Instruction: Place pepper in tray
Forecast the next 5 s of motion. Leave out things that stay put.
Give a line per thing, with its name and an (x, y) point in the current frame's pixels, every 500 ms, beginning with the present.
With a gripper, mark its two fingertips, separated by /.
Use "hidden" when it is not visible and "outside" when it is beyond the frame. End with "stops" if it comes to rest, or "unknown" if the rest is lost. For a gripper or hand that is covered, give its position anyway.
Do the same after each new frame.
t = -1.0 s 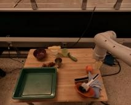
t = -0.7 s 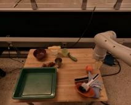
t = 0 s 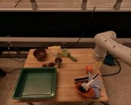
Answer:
robot's right gripper: (96, 71)/(92, 60) (96, 71)/(92, 60) (96, 71)/(92, 60) (96, 71)/(92, 60) (88, 68)/(86, 58) (79, 65)/(79, 56) (78, 64)/(79, 56) (76, 63)/(78, 56) (74, 63)/(76, 56) (73, 62)/(74, 58) (75, 61)/(75, 60)

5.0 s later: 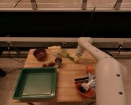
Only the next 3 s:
green pepper: (72, 58) (74, 57) (73, 58) (64, 64) (56, 69) (50, 73) (44, 78)
robot's right gripper: (75, 61)/(75, 60) (78, 60)/(78, 59) (77, 61)/(77, 60) (69, 64)/(69, 63) (59, 71)/(59, 70) (51, 80)/(49, 75) (49, 85)/(44, 75)

